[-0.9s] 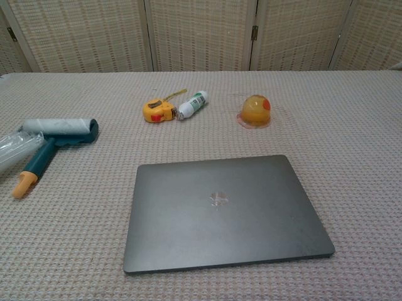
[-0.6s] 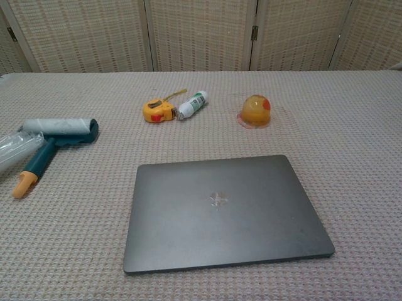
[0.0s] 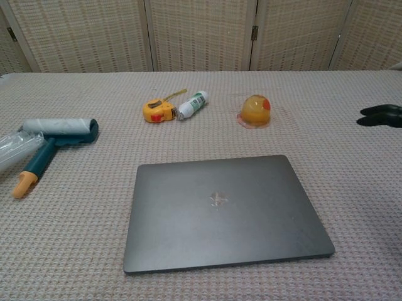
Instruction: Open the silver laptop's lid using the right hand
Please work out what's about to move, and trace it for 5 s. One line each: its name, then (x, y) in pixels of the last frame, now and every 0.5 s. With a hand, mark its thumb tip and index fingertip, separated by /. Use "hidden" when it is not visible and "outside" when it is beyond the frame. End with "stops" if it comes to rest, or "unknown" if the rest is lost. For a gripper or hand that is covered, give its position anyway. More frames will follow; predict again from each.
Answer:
silver laptop: (223, 213) (223, 213) (223, 213) (221, 209) (220, 205) (218, 195) (213, 187) (210, 179) (209, 175) (209, 173) (210, 172)
right robot hand: (401, 185)/(357, 122) (272, 259)/(215, 193) (229, 270)/(173, 209) (223, 266)/(170, 208) (221, 260)/(169, 203) (215, 240)/(169, 200) (207, 220)/(163, 188) (201, 200)/(158, 167) (200, 190)/(157, 158) (200, 185)/(158, 153) (201, 182)/(158, 149)
left robot hand: outside outside outside outside outside outside outside (0, 216)/(40, 176) (39, 224)/(83, 187) (83, 230)/(128, 196) (112, 231)/(155, 199)

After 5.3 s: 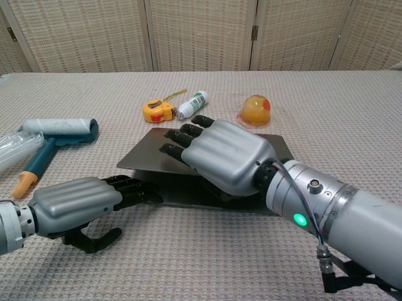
silver laptop: (210, 171) (212, 167) (212, 167) (212, 156) (210, 135) (210, 123) (209, 119) stops
right robot hand: (201, 181)/(160, 149) (207, 179)/(168, 149) (215, 171)/(174, 139) (224, 124)/(190, 92) (233, 85)/(205, 57) (239, 61)/(213, 35) (240, 52)/(215, 26) (247, 42)/(223, 17) (264, 34)/(239, 8) (311, 23)/(288, 0) (389, 9)/(371, 0)
left robot hand: (121, 230)/(163, 200) (122, 232)/(165, 201) (122, 233)/(165, 201) (121, 233)/(164, 201) (121, 233)/(163, 201) (120, 233)/(163, 201) (120, 234)/(162, 201) (117, 234)/(160, 201) (110, 229)/(154, 196) (84, 203)/(128, 166) (24, 149)/(67, 107)

